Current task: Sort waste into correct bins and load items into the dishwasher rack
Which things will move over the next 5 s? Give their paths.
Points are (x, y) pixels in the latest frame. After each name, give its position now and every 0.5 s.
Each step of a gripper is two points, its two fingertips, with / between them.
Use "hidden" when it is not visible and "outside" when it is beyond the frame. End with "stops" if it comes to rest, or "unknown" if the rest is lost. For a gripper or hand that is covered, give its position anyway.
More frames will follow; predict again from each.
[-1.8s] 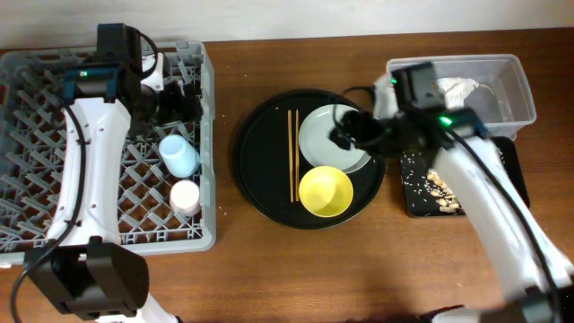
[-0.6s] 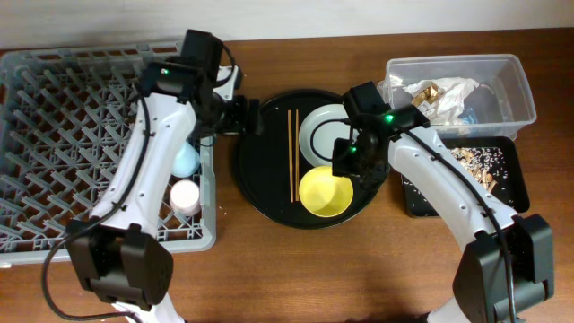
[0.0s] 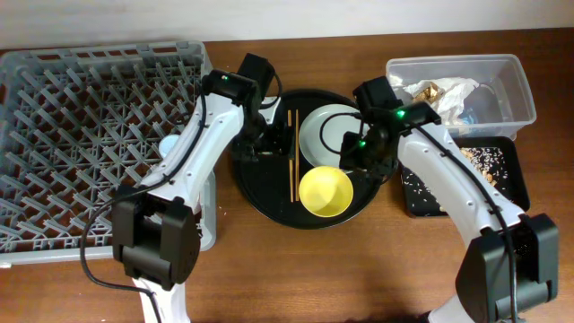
yellow bowl: (326, 191) (326, 191) (326, 191) (325, 191) (314, 163) (272, 112) (208, 96) (168, 85) (118, 22) (138, 22) (155, 47)
robot's left gripper: (260, 157)/(294, 156) (284, 173)/(312, 175) (294, 183)/(315, 186) (302, 191)/(304, 191) (302, 165)/(302, 165) (260, 117)/(260, 117) (181, 105)/(181, 105) (131, 95)/(131, 95) (96, 41)/(96, 41) (127, 27)/(127, 27) (144, 48)/(144, 48)
robot's right gripper: (342, 163)/(360, 168) (377, 130)/(396, 138) (403, 121)/(429, 134) (462, 117)/(509, 138) (444, 114)/(495, 136) (411, 118)/(454, 138) (440, 109)/(486, 134) stops

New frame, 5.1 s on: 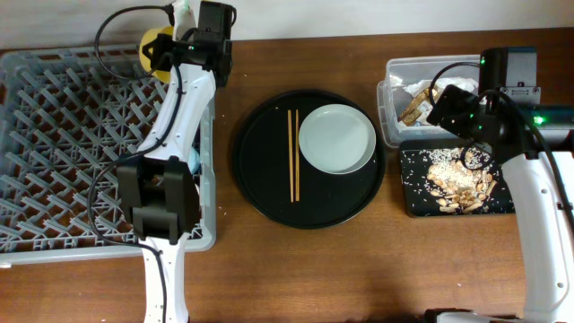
yellow bowl: (157, 53) (148, 57) (152, 63) (165, 70) (174, 79) (179, 87) stops
robot's left gripper: (145, 52)/(145, 52) (131, 59)/(131, 59) (142, 66)/(142, 66) (149, 65)/(156, 67) (157, 61)/(185, 71) (223, 85)/(258, 102) (288, 112)/(309, 118) (305, 115)/(324, 121) (306, 117)/(320, 122) (304, 118)/(321, 124) (310, 125)/(311, 125)

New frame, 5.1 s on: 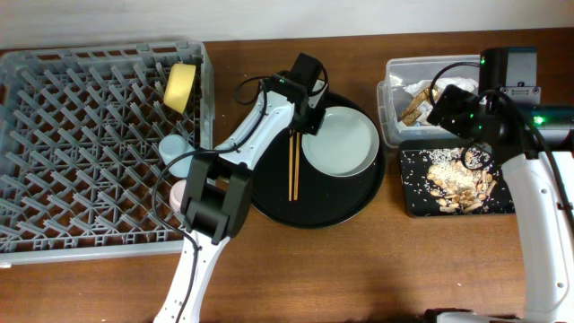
pale grey plate: (340, 142) (321, 90) (216, 64) (152, 48) hidden hidden hidden (127, 59) (131, 69) (135, 77) (135, 78)
robot's left gripper: (311, 124)/(311, 124) (281, 70)/(281, 70) (153, 28)/(153, 28) (51, 27)/(51, 27) (19, 38)/(19, 38) (60, 17)/(60, 17) (87, 40)/(87, 40) (107, 48)/(107, 48) (117, 60)/(117, 60) (131, 62)/(175, 71) (192, 61)/(240, 68)

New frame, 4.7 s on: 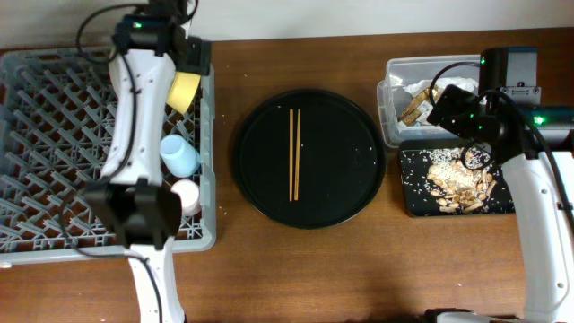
wooden chopstick: (291, 155) (291, 155) (291, 155) (290, 155) (290, 155) (284, 154) (276, 127) (218, 111) (155, 140) (143, 174) hidden
robot's left gripper: (154, 52)/(201, 59) (232, 90)/(268, 95) (283, 133)/(298, 134) (286, 145)/(302, 147) (278, 157)/(293, 159) (282, 154)/(285, 155) (282, 132)/(283, 132) (218, 110)/(218, 110) (116, 146)/(116, 146) (136, 168)/(139, 167) (135, 148)/(161, 144)

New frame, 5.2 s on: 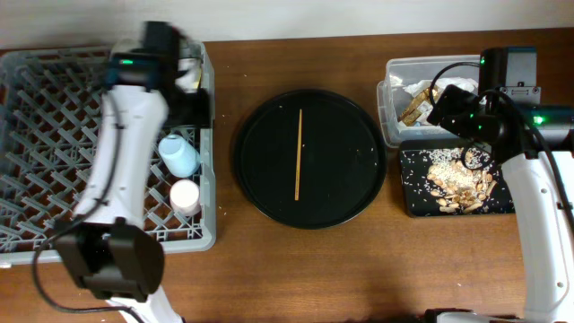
wooden chopstick: (299, 154) (299, 154) (299, 154) (298, 153) (247, 129) (170, 142) (136, 168) (139, 186) (143, 195) hidden hidden
robot's left gripper: (184, 121)/(209, 121) (289, 145)/(307, 148) (294, 152)/(306, 154) (303, 157)/(303, 157) (247, 119)/(247, 119) (148, 147)/(148, 147) (140, 163)/(140, 163) (123, 167)/(149, 163) (159, 129)/(187, 128) (195, 101)/(242, 109) (194, 95)/(241, 103)

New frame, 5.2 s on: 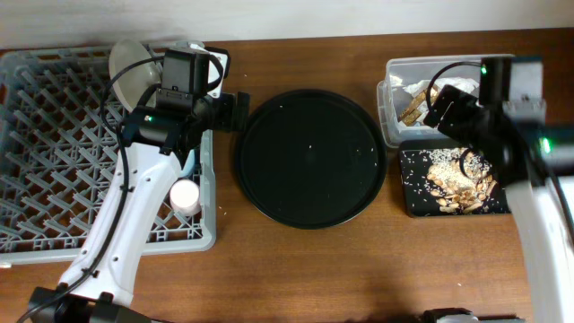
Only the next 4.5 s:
robot's left gripper: (194, 95)/(241, 103) (193, 95)/(241, 103) (193, 95)/(241, 103) (193, 95)/(241, 103) (192, 95)/(239, 103) (145, 98)/(199, 101) (128, 151)/(182, 158) (144, 196)/(195, 199) (143, 204)/(194, 207) (143, 204)/(194, 207)
robot's right gripper: (438, 103)/(487, 127) (442, 166)/(488, 179) (410, 187)/(456, 188) (400, 194)/(444, 194) stops

